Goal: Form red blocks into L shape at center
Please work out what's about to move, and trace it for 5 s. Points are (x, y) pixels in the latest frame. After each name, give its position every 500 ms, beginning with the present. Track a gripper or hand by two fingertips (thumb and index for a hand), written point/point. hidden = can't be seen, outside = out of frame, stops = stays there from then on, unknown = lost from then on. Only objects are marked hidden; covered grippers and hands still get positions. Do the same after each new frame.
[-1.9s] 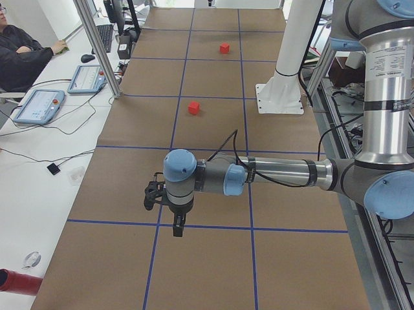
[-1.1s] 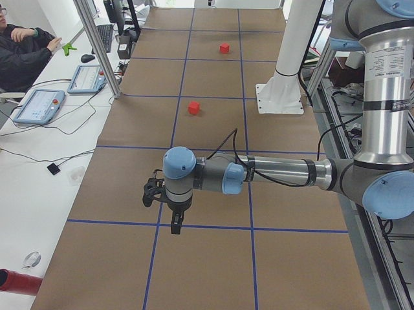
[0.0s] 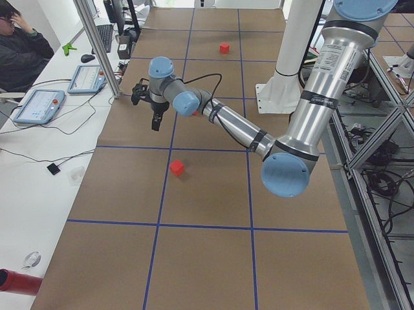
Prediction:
red cube: (193, 108) (193, 108) (193, 108) (193, 108) (193, 108) (193, 107) (190, 99) (187, 92) (189, 93) (192, 94) (194, 95)
human hand on the right: (14, 23)/(11, 17) (16, 21)/(12, 17) (18, 20)/(14, 16) (10, 25)/(8, 29) (7, 27)/(6, 33) stops
robot's left gripper: (156, 130)/(161, 114) (178, 107)/(181, 94) (187, 107)/(190, 95) (189, 108)/(192, 97) (191, 111)/(195, 100) (194, 113)/(197, 103) (191, 106)/(193, 100) (187, 96)/(188, 90) (191, 96)/(192, 90) stops

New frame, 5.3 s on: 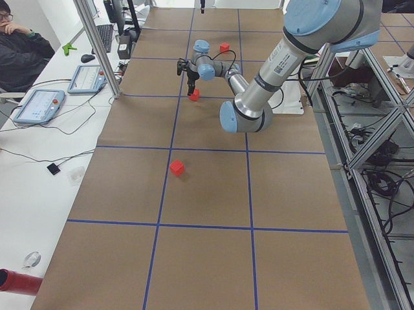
red cube: (224, 48) (224, 48) (224, 48) (224, 48) (224, 48) (224, 48) (224, 48) (223, 48) (218, 45) (214, 57) (211, 71)
human hand on the right: (6, 25)/(5, 31) (7, 25)/(5, 31) (7, 25)/(5, 31) (7, 25)/(5, 28) (12, 23)/(10, 19) (14, 24)/(13, 18) (13, 25)/(12, 22) (11, 26)/(9, 26) (9, 26)/(6, 28) (7, 27)/(5, 29) (6, 27)/(4, 31)
robot's left gripper: (189, 95)/(189, 85) (180, 91)/(180, 79) (176, 92)/(176, 80) (176, 94)/(176, 82) (177, 96)/(177, 84) (177, 99)/(178, 87) (178, 100)/(178, 88) (179, 101)/(179, 89) (178, 102)/(178, 89) (169, 118)/(172, 105) (158, 143)/(163, 128)
robot's right gripper: (203, 14)/(202, 10) (207, 30)/(205, 26) (213, 38)/(208, 34) (220, 45)/(213, 41) (223, 48)/(216, 44) (227, 48)/(219, 44) (228, 48)/(222, 45) (228, 48)/(223, 46) (223, 45)/(219, 42) (213, 54)/(211, 51) (213, 70)/(212, 65)

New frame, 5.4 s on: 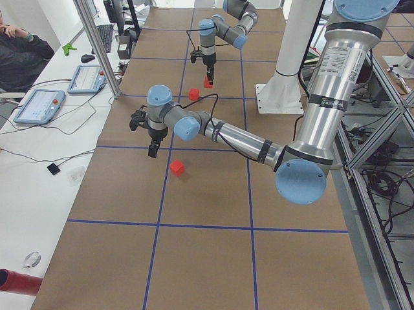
red cube: (208, 83) (205, 87) (202, 91) (199, 94) (197, 94) stops
robot's left gripper: (154, 156)/(160, 141) (155, 161)/(162, 145) (155, 163)/(162, 147) (156, 163)/(162, 147) (156, 163)/(162, 147) (156, 163)/(162, 147) (156, 163)/(162, 147) (158, 162)/(162, 146) (169, 169)/(168, 153) (178, 171)/(171, 156) (176, 169)/(169, 155)
robot's right gripper: (212, 85)/(212, 80) (207, 95)/(208, 90) (205, 96)/(206, 90) (202, 96)/(203, 91) (201, 97)/(201, 92) (199, 96)/(199, 90) (198, 96)/(199, 88) (193, 92)/(194, 84) (185, 84)/(187, 76) (182, 80)/(184, 72) (181, 78)/(183, 71)

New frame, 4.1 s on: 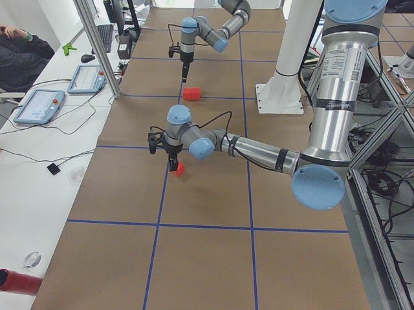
red cube: (177, 168) (177, 168) (177, 168) (177, 168) (177, 168) (176, 164) (174, 151) (172, 125) (173, 106) (179, 100) (181, 99)
robot's left gripper: (171, 170)/(169, 153) (179, 171)/(172, 156) (176, 169)/(168, 155) (175, 172)/(167, 159) (177, 174)/(169, 162) (177, 173)/(171, 164) (172, 155)/(166, 148) (170, 124)/(164, 119) (176, 107)/(169, 105) (184, 103)/(176, 102) (186, 102)/(178, 101)
robot's right gripper: (185, 83)/(186, 75) (182, 79)/(183, 72) (181, 78)/(183, 71) (182, 78)/(183, 70) (182, 78)/(183, 71) (182, 78)/(183, 70) (181, 71)/(181, 64) (179, 58)/(178, 51) (181, 51)/(180, 45) stops

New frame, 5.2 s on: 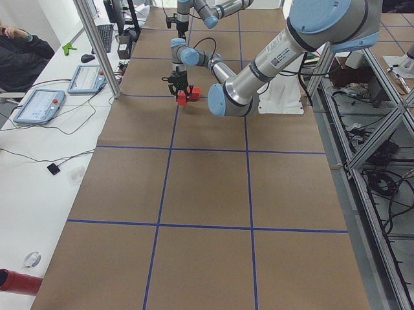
robot's left gripper: (186, 102)/(178, 101) (188, 101)/(180, 100) (189, 101)/(181, 100) (190, 101)/(182, 100) (190, 101)/(182, 100) (191, 101)/(183, 100) (191, 101)/(183, 100) (193, 100)/(179, 98) (186, 99)/(173, 97) (183, 115)/(173, 108) (170, 131)/(166, 122)
robot's right gripper: (182, 51)/(180, 44) (182, 51)/(180, 44) (182, 51)/(180, 44) (182, 51)/(180, 44) (182, 51)/(180, 44) (182, 51)/(180, 44) (182, 50)/(180, 44) (181, 49)/(179, 43) (180, 48)/(178, 41) (181, 47)/(179, 40) (179, 41)/(178, 33)

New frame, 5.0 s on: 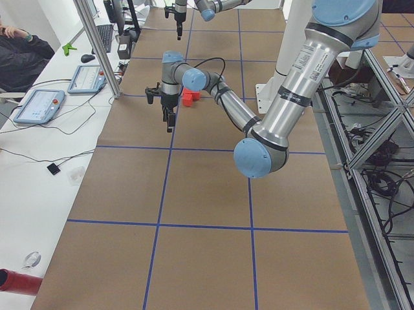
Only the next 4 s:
robot's left gripper: (169, 132)/(165, 122) (155, 155)/(159, 141) (160, 183)/(167, 165) (178, 209)/(181, 187) (189, 226)/(191, 203) (186, 224)/(188, 200) stops
robot's right gripper: (179, 40)/(178, 32) (176, 22)/(175, 14) (183, 10)/(182, 4) (193, 5)/outside (198, 4)/outside (202, 3)/outside stops

